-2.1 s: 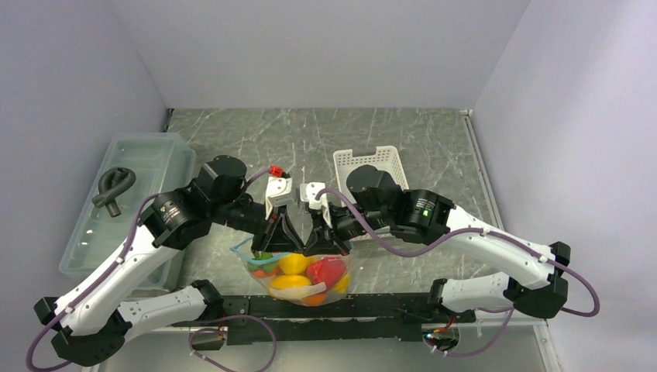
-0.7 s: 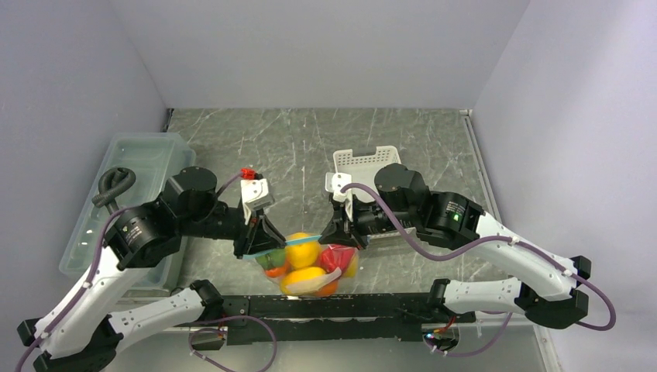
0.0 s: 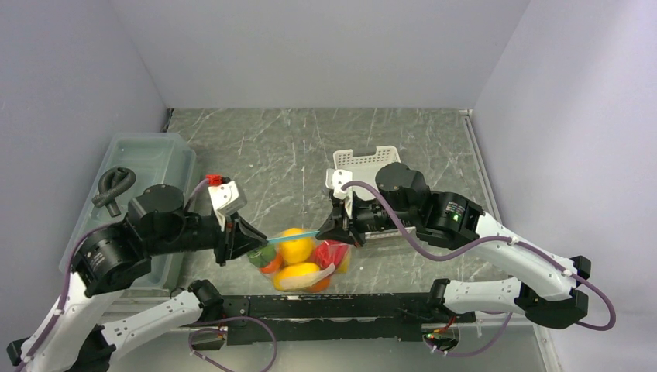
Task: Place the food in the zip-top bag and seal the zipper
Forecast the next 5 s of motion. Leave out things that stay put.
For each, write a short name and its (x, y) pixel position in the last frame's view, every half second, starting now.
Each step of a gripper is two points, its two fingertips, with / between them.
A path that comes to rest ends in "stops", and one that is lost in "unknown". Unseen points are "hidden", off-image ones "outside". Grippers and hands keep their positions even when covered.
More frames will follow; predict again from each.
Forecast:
clear zip-top bag of toy food: (300, 260) (302, 259) (321, 255) (316, 255) (302, 262) (302, 265) (299, 273) (305, 270) (310, 270) (310, 271) (302, 275)
robot's left gripper: (265, 238)/(266, 240) (270, 240)/(270, 241) (304, 234)/(304, 235) (307, 231)/(307, 233) (301, 241)/(302, 242) (299, 242)/(300, 244) (297, 243)/(297, 245) (279, 230)/(286, 248) (277, 235)/(283, 249) (285, 245)/(286, 250) (288, 252)/(288, 252)
robot's right gripper: (318, 233)/(318, 233) (318, 233)/(318, 232) (316, 237)/(316, 237) (318, 243)/(318, 242) (320, 247)/(324, 230) (303, 252)/(302, 232) (296, 250)/(296, 250) (304, 250)/(304, 250) (310, 252)/(310, 252) stops

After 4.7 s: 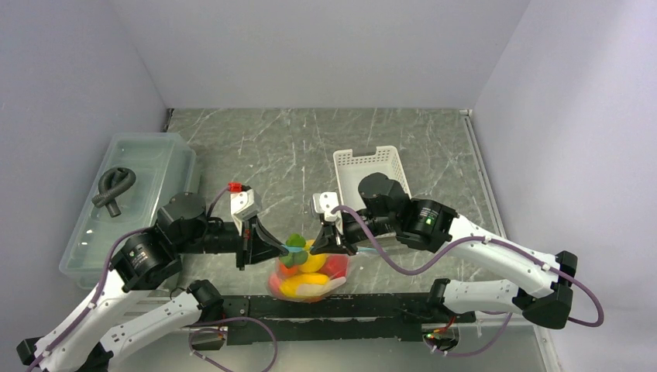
clear zip-top bag of toy food: (309, 271) (295, 278) stops
robot's right gripper: (310, 251)/(310, 251) (307, 254)/(305, 241) (301, 251)/(300, 238) (302, 253)/(300, 243) (302, 255)/(301, 246) (303, 252)/(303, 251) (312, 259)/(311, 250) (303, 241)/(303, 226) (298, 241)/(297, 227) (302, 248)/(300, 232) (296, 248)/(296, 248)

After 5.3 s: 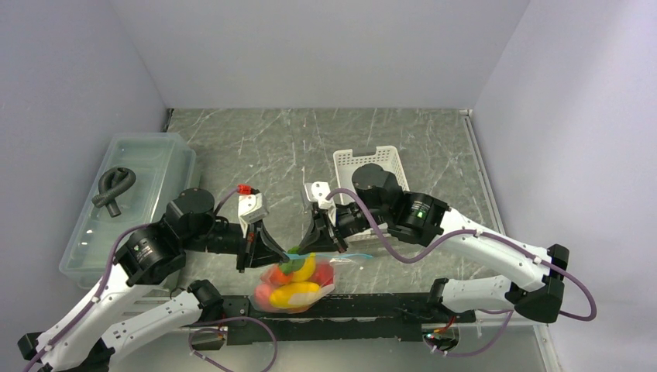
robot's right gripper: (297, 251)/(297, 251) (297, 253)/(297, 253) (294, 253)/(294, 253) (292, 253)/(292, 252) (294, 265)/(294, 265) (290, 271)/(290, 271) (283, 265)/(283, 265) (283, 270)/(283, 259) (288, 261)/(290, 247) (295, 246)/(298, 235) (301, 254)/(301, 253)

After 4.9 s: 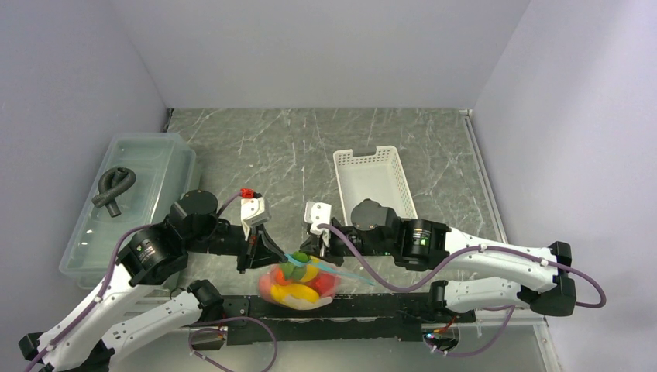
robot's right gripper: (300, 250)/(300, 247) (303, 263)/(303, 263) (297, 264)/(297, 264) (303, 253)/(304, 246) (309, 263)/(312, 233) (299, 266)/(300, 249) (300, 263)/(300, 263) (295, 272)/(295, 272) (290, 277)/(290, 277) (283, 274)/(283, 274) (286, 277)/(288, 268)

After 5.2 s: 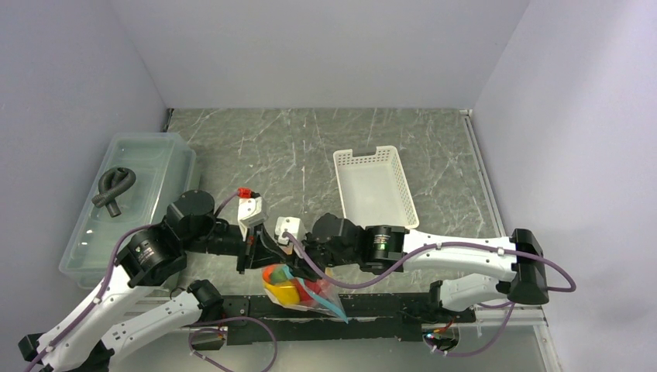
clear zip-top bag of toy food: (302, 288) (301, 276) (300, 270) (300, 269) (301, 272) (303, 284) (306, 288) (308, 286) (310, 283) (315, 278) (322, 275)
robot's left gripper: (289, 259)/(289, 259) (289, 256)/(289, 260) (288, 255)/(288, 258) (285, 255)/(285, 258) (285, 254)/(285, 259) (293, 251)/(294, 261) (301, 259)/(300, 268) (303, 263)/(303, 268) (303, 264)/(303, 264) (299, 255)/(299, 255) (286, 248)/(286, 248)
robot's right gripper: (288, 273)/(290, 262) (292, 266)/(295, 255) (294, 266)/(300, 250) (296, 258)/(299, 251) (297, 258)/(297, 257) (306, 273)/(306, 273) (308, 273)/(308, 273) (309, 270)/(309, 269) (311, 268)/(311, 267) (318, 261)/(318, 260) (330, 259)/(330, 259)

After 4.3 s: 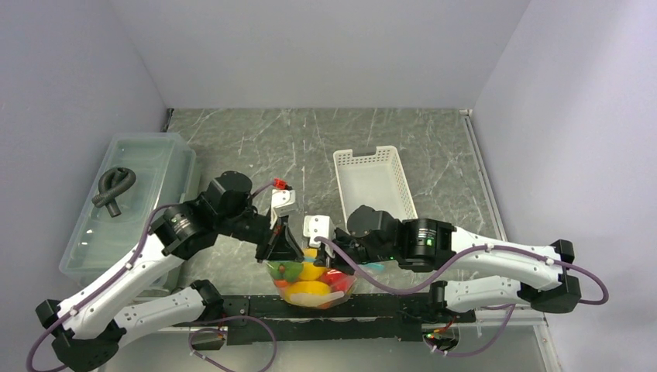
clear zip-top bag of toy food: (313, 278) (320, 276) (326, 274) (328, 278) (314, 250) (299, 204) (284, 174) (283, 159) (287, 182) (288, 190) (288, 190)
robot's left gripper: (302, 257)/(302, 257) (290, 248)/(290, 248) (282, 245)/(282, 246) (265, 222)/(273, 233) (238, 212)/(250, 224) (237, 216)/(250, 226) (232, 215)/(247, 227) (228, 216)/(244, 227) (228, 216)/(244, 227) (233, 215)/(248, 226) (231, 212)/(255, 227)
robot's right gripper: (315, 262)/(315, 262) (328, 260)/(328, 259) (327, 256)/(327, 256) (327, 261)/(327, 261) (307, 231)/(308, 231) (296, 185)/(296, 185) (282, 151)/(282, 150) (278, 144)/(278, 144) (284, 194)/(284, 194) (291, 218)/(290, 207) (296, 210)/(299, 187)

